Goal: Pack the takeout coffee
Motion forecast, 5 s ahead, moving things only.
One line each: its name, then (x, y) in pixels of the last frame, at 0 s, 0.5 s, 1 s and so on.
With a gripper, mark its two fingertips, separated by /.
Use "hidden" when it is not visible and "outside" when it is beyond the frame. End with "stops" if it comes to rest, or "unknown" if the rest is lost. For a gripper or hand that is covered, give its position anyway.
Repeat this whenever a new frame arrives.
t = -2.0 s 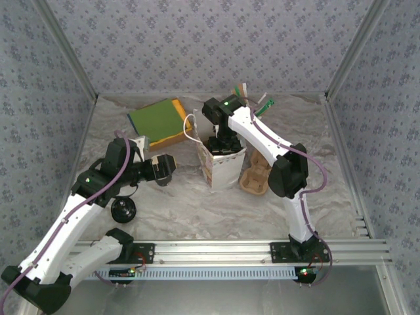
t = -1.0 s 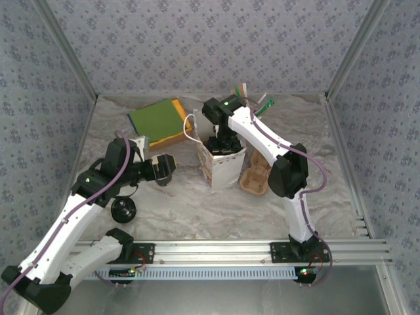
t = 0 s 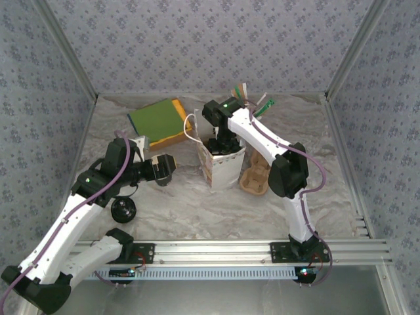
robot's left gripper: (152, 168)/(173, 163) (152, 168)/(173, 163) (152, 168)/(173, 163) (152, 168)/(173, 163) (152, 169)/(173, 163) (152, 169)/(173, 163) (157, 169)/(177, 164) (166, 164)/(184, 162) (166, 164)/(184, 161) stops

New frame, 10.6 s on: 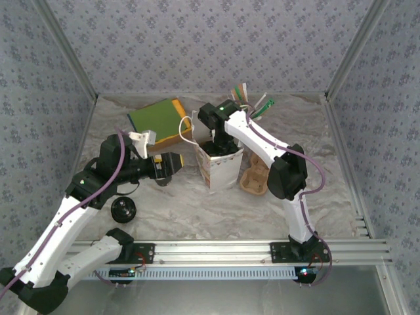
robot's left gripper: (164, 162)/(182, 160) (164, 162)/(182, 160) (164, 162)/(182, 160) (164, 162)/(182, 160) (164, 162)/(182, 160) (164, 162)/(182, 160) (164, 162)/(182, 160) (163, 163)/(182, 161) (162, 165)/(181, 163) (147, 165)/(170, 159) (146, 157)/(169, 151)
robot's right gripper: (210, 166)/(229, 164) (209, 166)/(229, 164) (209, 166)/(229, 165) (209, 166)/(230, 164) (209, 165)/(230, 164) (209, 165)/(230, 164) (209, 164)/(230, 162) (212, 161)/(227, 160) (210, 154)/(224, 153) (210, 145)/(225, 143) (216, 131)/(232, 130)

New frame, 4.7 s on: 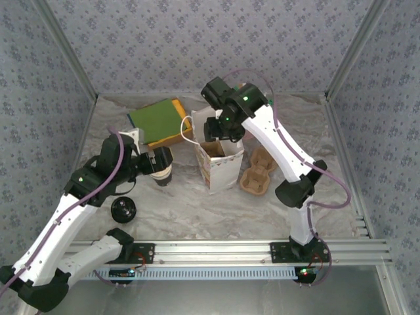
white wrapped straw: hidden hidden (252, 121) (252, 121) (252, 121) (252, 121) (251, 121) (250, 121) (253, 116) (258, 111) (260, 102)
robot's left gripper: (146, 160)/(169, 154) (147, 149)/(171, 143) (160, 128)/(185, 125) (170, 124)/(195, 123) (170, 124)/(196, 124) (169, 123)/(195, 123) (168, 124)/(194, 124) (166, 125)/(192, 124) (165, 127)/(192, 126) (167, 125)/(193, 125) (164, 123)/(190, 122)
robot's right gripper: (212, 138)/(227, 137) (227, 127)/(243, 127) (272, 125)/(285, 131) (268, 121)/(280, 126) (266, 116)/(275, 120) (256, 115)/(264, 118) (255, 117)/(261, 120) (256, 117)/(256, 118) (262, 112)/(263, 112) (272, 110)/(273, 110) (285, 109)/(286, 110)

